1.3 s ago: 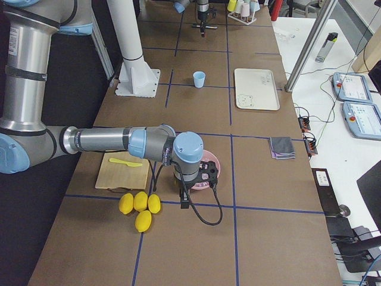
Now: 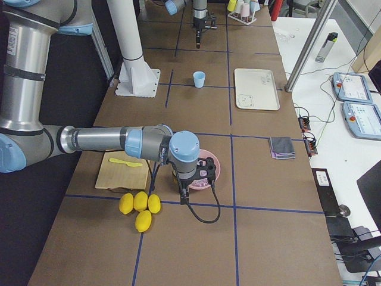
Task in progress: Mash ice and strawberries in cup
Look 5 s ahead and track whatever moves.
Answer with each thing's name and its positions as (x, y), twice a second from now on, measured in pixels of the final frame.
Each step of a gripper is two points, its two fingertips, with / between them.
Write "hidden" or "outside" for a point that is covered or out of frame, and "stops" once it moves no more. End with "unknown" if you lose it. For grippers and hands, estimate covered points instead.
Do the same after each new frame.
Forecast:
small red strawberry: (198, 46) (199, 54) (199, 62) (200, 70) hidden hidden hidden hidden hidden hidden hidden
robot's left gripper: (200, 46)/(200, 48) (204, 57)/(204, 60) (203, 65)/(203, 68) (202, 65)/(202, 70) (205, 58)/(204, 66) (214, 37)/(211, 44) (223, 13)/(220, 19) (219, 5)/(215, 10) (214, 10)/(213, 15) (211, 22)/(210, 26) (210, 25)/(209, 30)
robot's right gripper: (183, 177)/(184, 199) (182, 177)/(184, 199) (182, 177)/(184, 199) (183, 177)/(184, 199) (183, 177)/(184, 198) (183, 176)/(184, 198) (190, 172)/(192, 193) (198, 168)/(199, 188) stops

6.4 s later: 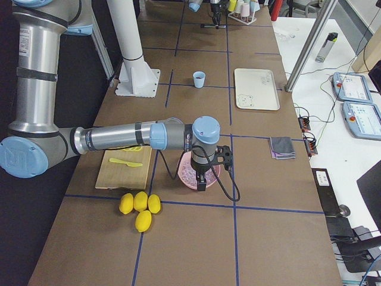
metal muddler with black tip: (213, 26) (223, 23) (223, 26) (219, 30) (208, 41) (203, 50) (203, 57) (202, 63) (202, 66) (202, 64) (203, 56)
robot's left gripper: (220, 28)/(218, 30) (231, 25)/(229, 25) (235, 23)/(232, 23) (225, 28)/(221, 28) (212, 37)/(208, 37) (211, 46)/(207, 46) (210, 52)/(206, 52) (210, 57)/(206, 57) (208, 61)/(204, 62) (209, 59)/(205, 60) (212, 50)/(208, 51)

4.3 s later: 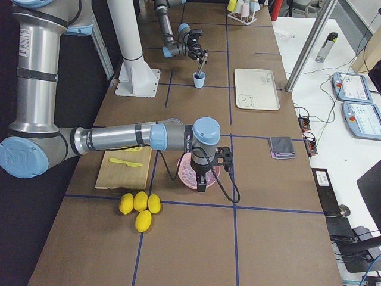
metal muddler with black tip: (201, 67) (202, 59) (203, 52) (206, 45) (210, 39) (214, 34) (215, 26) (216, 18) (217, 13) (216, 18) (214, 21)
robot's left gripper: (208, 61)/(205, 62) (211, 53)/(207, 54) (213, 44)/(208, 45) (212, 44)/(208, 46) (217, 46)/(214, 48) (222, 35)/(220, 38) (224, 16)/(223, 19) (222, 8)/(222, 11) (222, 15)/(222, 18) (221, 19)/(221, 21) (219, 25)/(219, 27)

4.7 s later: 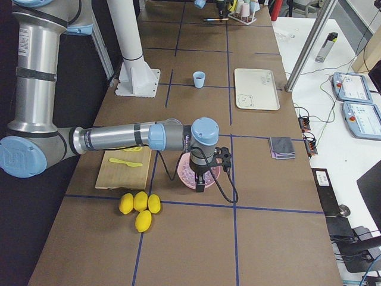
metal muddler with black tip: (215, 20) (213, 23) (211, 26) stops
robot's left gripper: (220, 21)/(221, 23) (218, 28)/(218, 30) (216, 29)/(216, 31) (216, 26)/(215, 32) (215, 25)/(214, 30) (219, 6)/(217, 11) outside outside outside stops

